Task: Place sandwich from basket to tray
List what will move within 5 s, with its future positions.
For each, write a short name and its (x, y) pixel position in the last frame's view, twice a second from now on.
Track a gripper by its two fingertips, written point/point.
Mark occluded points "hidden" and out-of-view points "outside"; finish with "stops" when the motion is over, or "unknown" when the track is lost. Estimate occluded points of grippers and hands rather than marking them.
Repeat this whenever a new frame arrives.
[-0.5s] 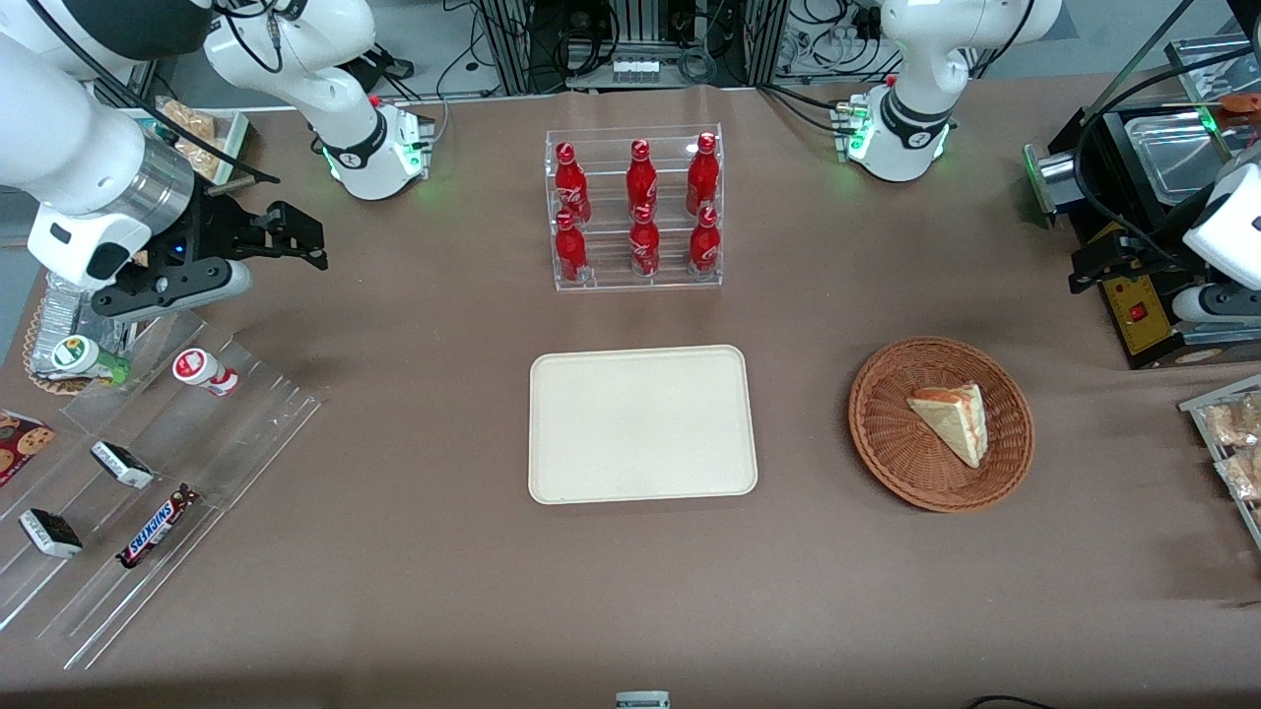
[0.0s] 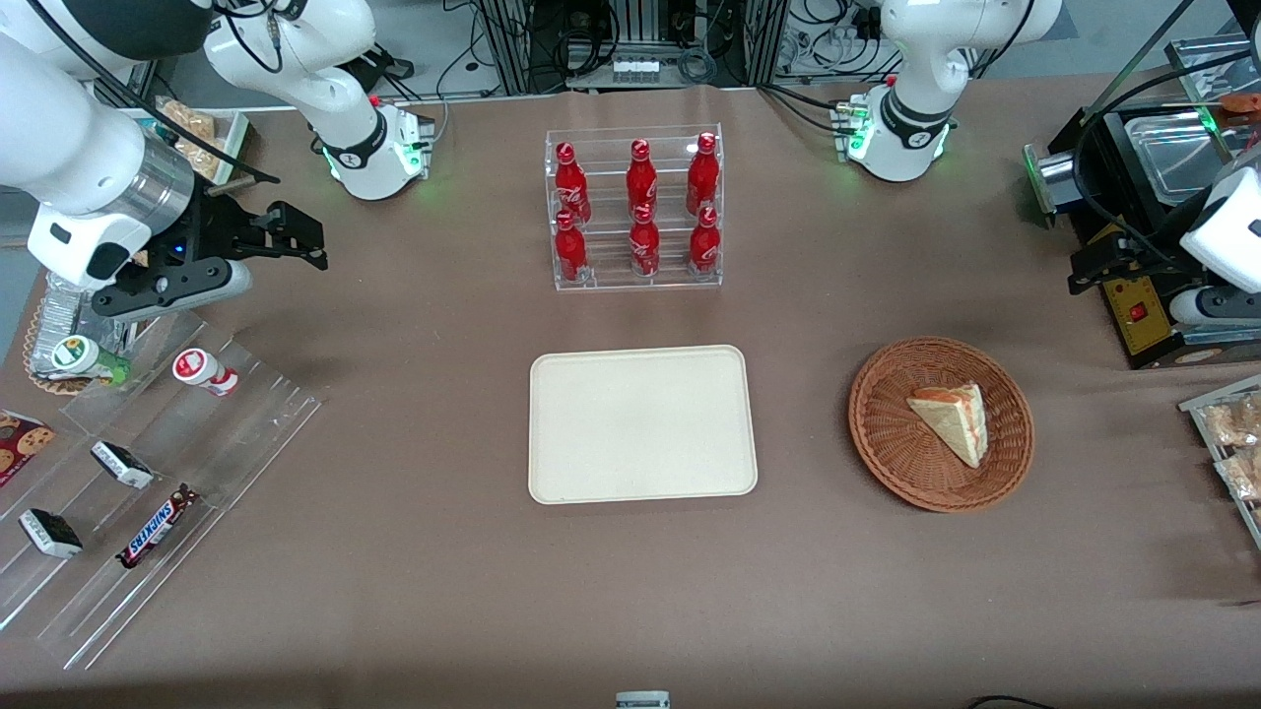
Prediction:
triangular sandwich: (954, 420) (954, 420) (954, 420) (954, 420) (954, 420) (947, 428) (814, 434) (693, 433) (654, 431) stops
gripper: (1073, 287)/(1154, 287) (1033, 317)/(1105, 317) (989, 366)/(1048, 354) (959, 415)/(991, 374) (941, 421)/(966, 384) (948, 421)/(960, 405) (812, 408)/(820, 403) (668, 393)/(676, 392) (653, 406)/(661, 405) (631, 411)/(667, 406) (685, 375)/(749, 359)

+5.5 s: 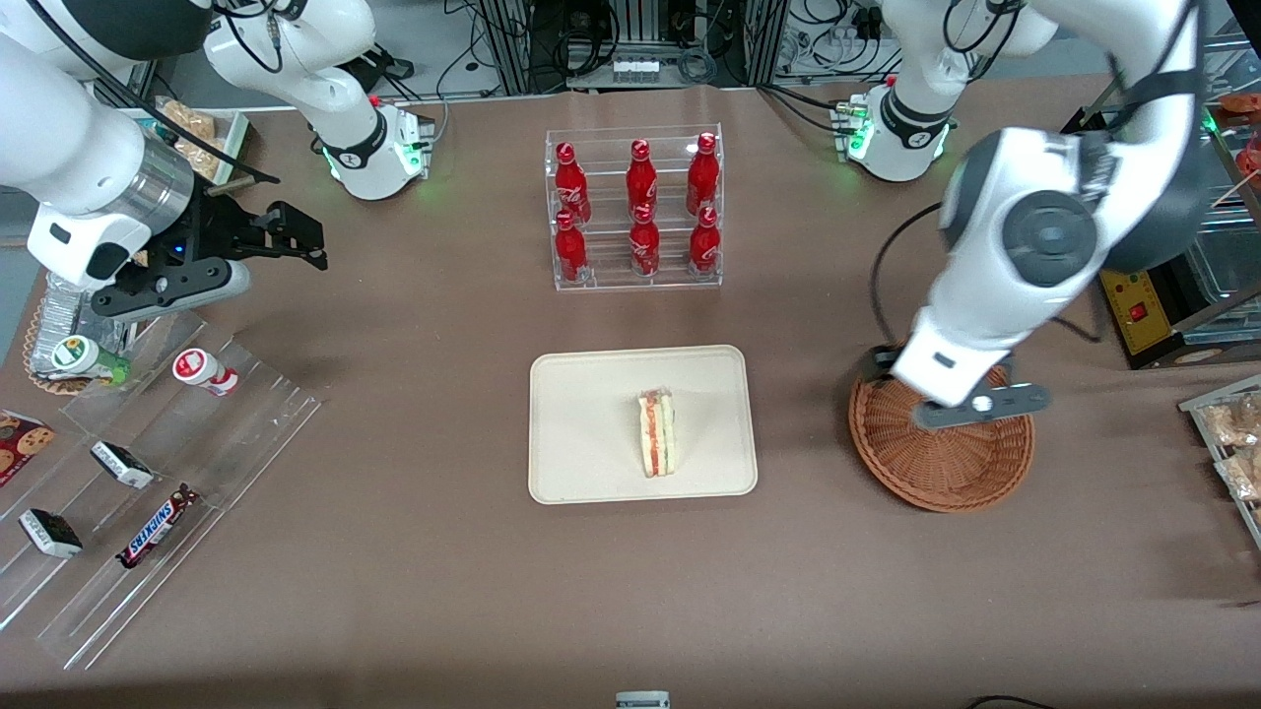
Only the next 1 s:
gripper: (878, 382)/(948, 370) (1001, 322)/(1079, 318) (1088, 280)/(1172, 286)

